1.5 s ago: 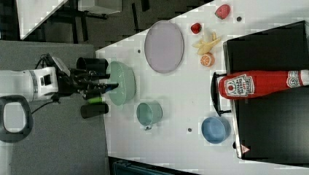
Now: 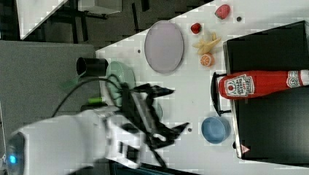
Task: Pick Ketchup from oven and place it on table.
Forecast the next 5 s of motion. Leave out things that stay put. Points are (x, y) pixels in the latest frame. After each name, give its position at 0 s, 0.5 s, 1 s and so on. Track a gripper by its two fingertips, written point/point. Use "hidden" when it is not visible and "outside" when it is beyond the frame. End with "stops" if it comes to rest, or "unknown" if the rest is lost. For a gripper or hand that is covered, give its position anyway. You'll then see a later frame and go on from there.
red plush ketchup bottle: (261, 84) (261, 84) (261, 84) (261, 84) (267, 83) (241, 80) (184, 74) (128, 68) (154, 82) (181, 89) (188, 93)
black robot gripper: (174, 90)/(189, 123) (227, 75)/(239, 113) (230, 74)/(241, 109) (233, 72)/(243, 105) (236, 77)/(243, 98) (212, 78)/(219, 94) (164, 77)/(172, 92) (115, 76)/(125, 90) (143, 87)/(152, 99) (169, 93)/(177, 103) (166, 92)/(176, 104)

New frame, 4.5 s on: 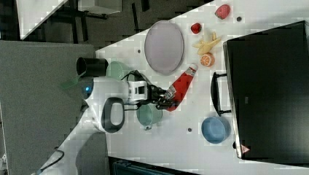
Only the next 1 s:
red plush ketchup bottle: (181, 89) (188, 93) (195, 97)
black robot gripper: (169, 93)/(177, 103) (166, 92)/(176, 104) (163, 92)/(174, 104)

